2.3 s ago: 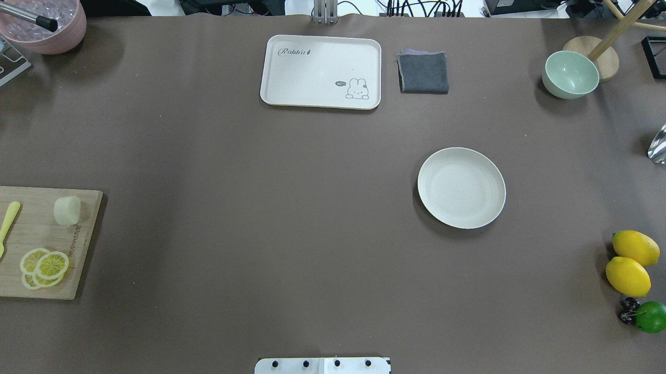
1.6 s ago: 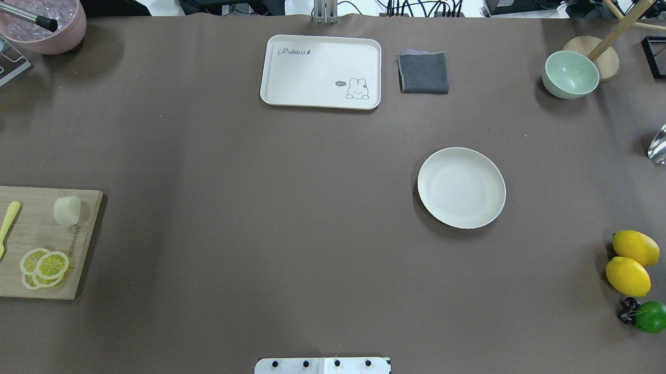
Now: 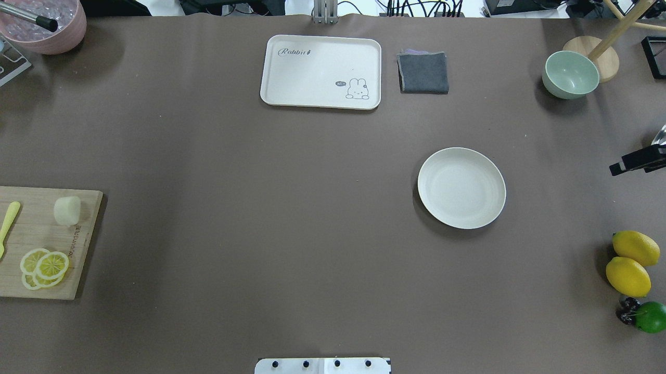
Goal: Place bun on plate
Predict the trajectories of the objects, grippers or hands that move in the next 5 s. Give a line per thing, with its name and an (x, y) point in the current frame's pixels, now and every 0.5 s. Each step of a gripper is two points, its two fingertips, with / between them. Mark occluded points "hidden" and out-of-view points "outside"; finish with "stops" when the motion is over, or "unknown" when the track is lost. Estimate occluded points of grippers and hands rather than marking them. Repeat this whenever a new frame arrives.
round white plate: (462, 188) (462, 188) (462, 188) (457, 188) (427, 189) (398, 189) (369, 191) (348, 200) (335, 206) stops
white steamed bun: (68, 211) (68, 211) (68, 211) (68, 211) (68, 211) (68, 211) (68, 211) (68, 211) (73, 209) (87, 204) (102, 199)
robot's left gripper: outside outside outside outside outside outside outside/(40, 160) (41, 191)/(81, 186) (57, 205)/(91, 202) (62, 215)/(87, 213) (73, 217)/(79, 217)
robot's right gripper: (609, 172)/(640, 168) (531, 185)/(560, 185) (496, 189)/(521, 189) (496, 191)/(510, 191) (498, 190)/(501, 190) (473, 180)/(475, 180) (408, 195)/(410, 196) (383, 210)/(385, 211) (375, 211)/(377, 212) (369, 209)/(378, 211) (362, 197)/(391, 208)

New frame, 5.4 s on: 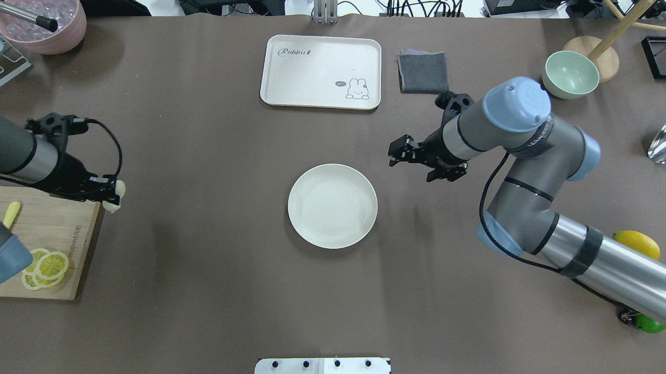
white steamed bun: (112, 195) (202, 184) (287, 196) (315, 202) hidden hidden (342, 212) stops
robot's left gripper: (111, 202)/(116, 202) (206, 184)/(210, 183) (287, 199)/(291, 197) (328, 213)/(331, 212) (335, 217)/(342, 214) (322, 214)/(355, 204) (275, 197)/(315, 187) (145, 145)/(188, 146) outside/(15, 149) outside outside
robot's right gripper: (391, 166)/(425, 179) (480, 137)/(516, 145) (579, 147)/(615, 145) (615, 161)/(651, 157) (617, 163)/(653, 159) (616, 163)/(652, 159) (619, 159)/(656, 155) (631, 152)/outside (661, 144)/outside stops

